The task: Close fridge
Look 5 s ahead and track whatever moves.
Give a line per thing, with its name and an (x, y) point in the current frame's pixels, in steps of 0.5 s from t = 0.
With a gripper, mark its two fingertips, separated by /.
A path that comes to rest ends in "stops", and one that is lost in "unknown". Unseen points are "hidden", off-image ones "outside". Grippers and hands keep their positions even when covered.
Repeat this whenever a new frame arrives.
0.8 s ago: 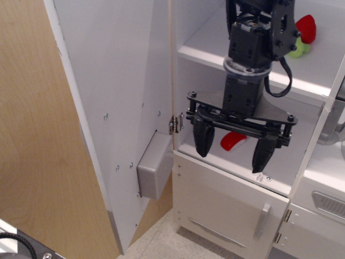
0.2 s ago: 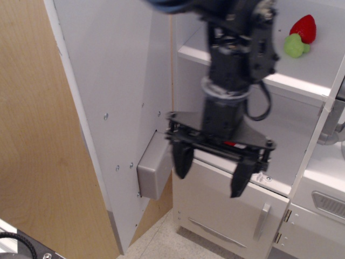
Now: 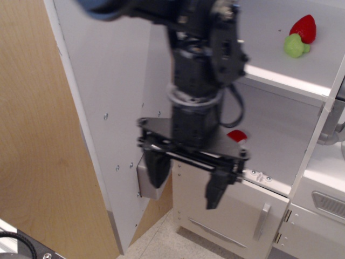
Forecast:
white upper fridge door: (122, 99) (122, 99) (122, 99) (122, 99) (122, 99) (150, 104) (214, 103) (227, 99) (241, 96) (248, 94) (249, 92)
black two-finger gripper: (157, 187)/(210, 209) (101, 194)/(151, 217) (59, 192)/(101, 217) (27, 169)/(63, 191) (11, 143)/(47, 161) (60, 136)/(99, 152) (114, 133)/(158, 146) (154, 115)/(198, 123) (194, 96)/(238, 100) (216, 83)/(260, 85) (224, 74)/(268, 74)

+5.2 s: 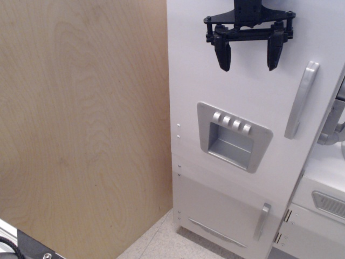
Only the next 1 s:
black two-finger gripper: (226, 71)/(271, 70) (226, 69)/(270, 68) (209, 91)/(255, 93)

